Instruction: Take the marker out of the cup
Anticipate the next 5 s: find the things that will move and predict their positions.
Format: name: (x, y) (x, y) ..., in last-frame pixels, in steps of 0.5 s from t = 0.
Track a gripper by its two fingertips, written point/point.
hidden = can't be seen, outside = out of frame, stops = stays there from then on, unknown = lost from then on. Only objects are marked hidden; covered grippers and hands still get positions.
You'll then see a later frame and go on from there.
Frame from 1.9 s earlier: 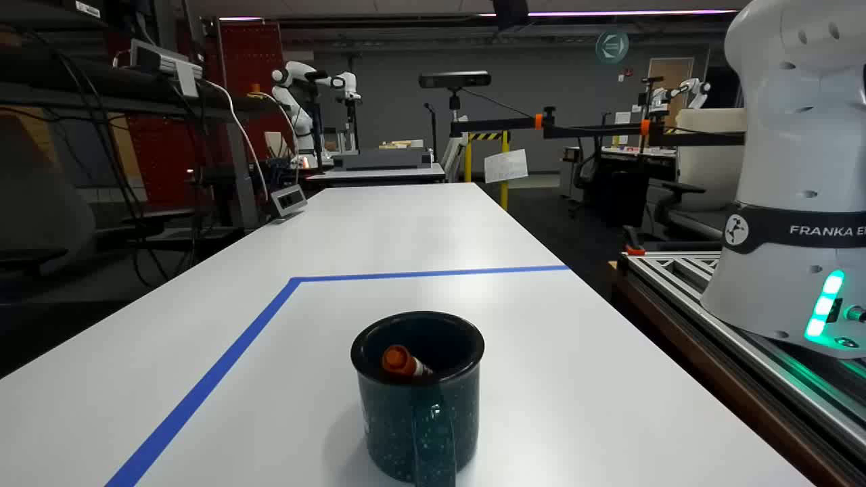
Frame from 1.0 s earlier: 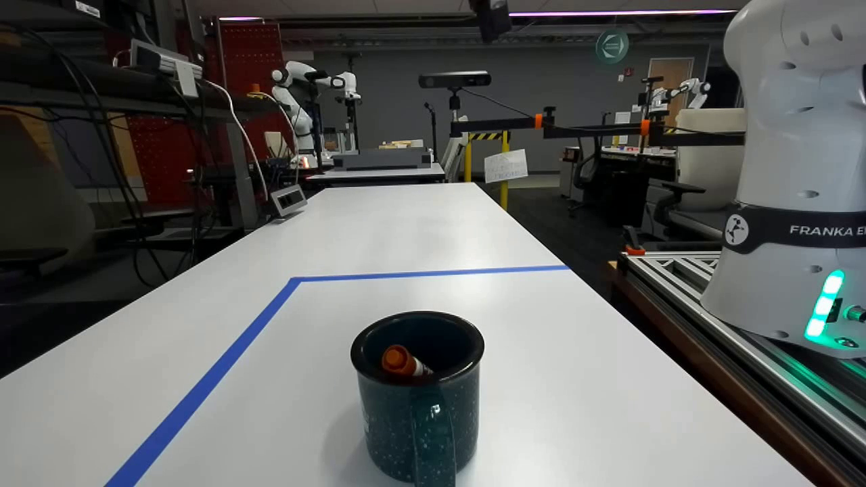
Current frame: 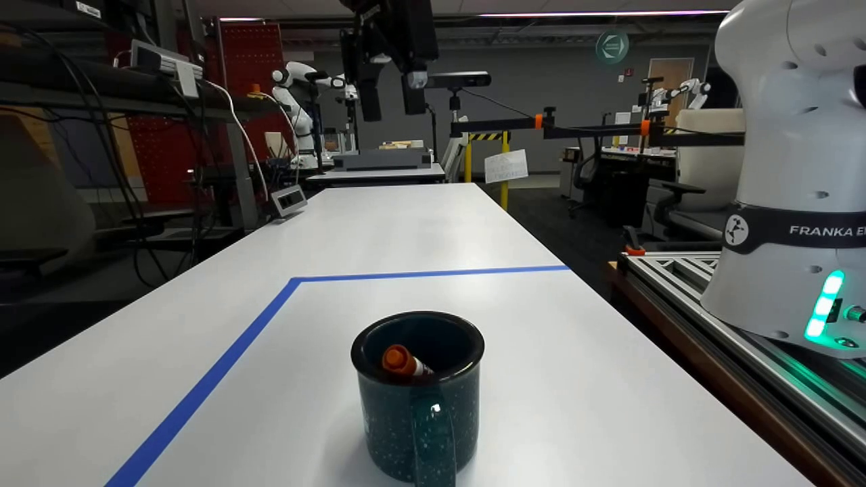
gripper: (374, 121)/(414, 116) (366, 154)/(434, 144) (376, 181)/(467, 163) (368, 195)/(467, 179) (366, 201)/(460, 185) (355, 220)/(450, 202) (323, 261)/(431, 249) (323, 310)/(433, 305) (352, 338)/(418, 337) (379, 341)/(432, 339) (404, 339)/(450, 338)

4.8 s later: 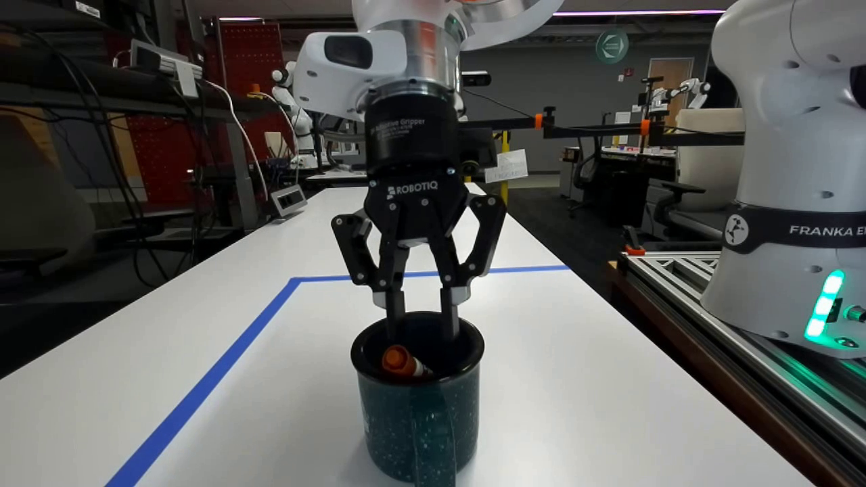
orange-capped marker: (421, 380) (421, 380) (421, 380) (422, 381) (418, 381) (410, 378) (386, 332) (346, 253) (333, 240) (344, 285) (345, 316)
gripper: (400, 340)/(451, 338) (397, 336)/(443, 336) (391, 345)/(438, 346) (393, 368)/(443, 369) (389, 378)/(439, 380) (401, 387)/(426, 388) (385, 361)/(411, 362) (336, 259)/(364, 260) (305, 219)/(324, 220) (324, 283)/(338, 285) (335, 333)/(346, 336)

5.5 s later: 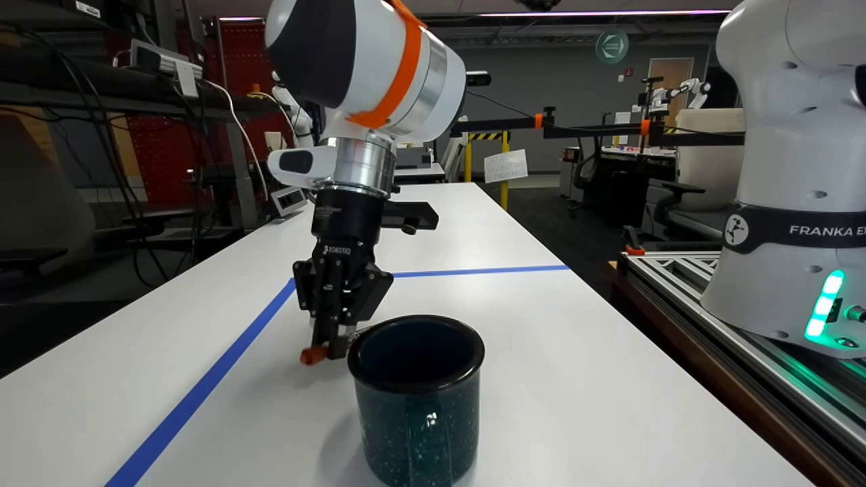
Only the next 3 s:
orange-capped marker: (344, 345) (350, 372) (344, 368) (328, 354) (306, 344) (282, 334) (259, 325)
gripper: (323, 352)/(337, 357) (283, 326)/(335, 341) (283, 265)/(334, 275) (300, 224)/(320, 233) (358, 235)/(380, 236) (375, 214)/(386, 226) (382, 216)/(393, 232)

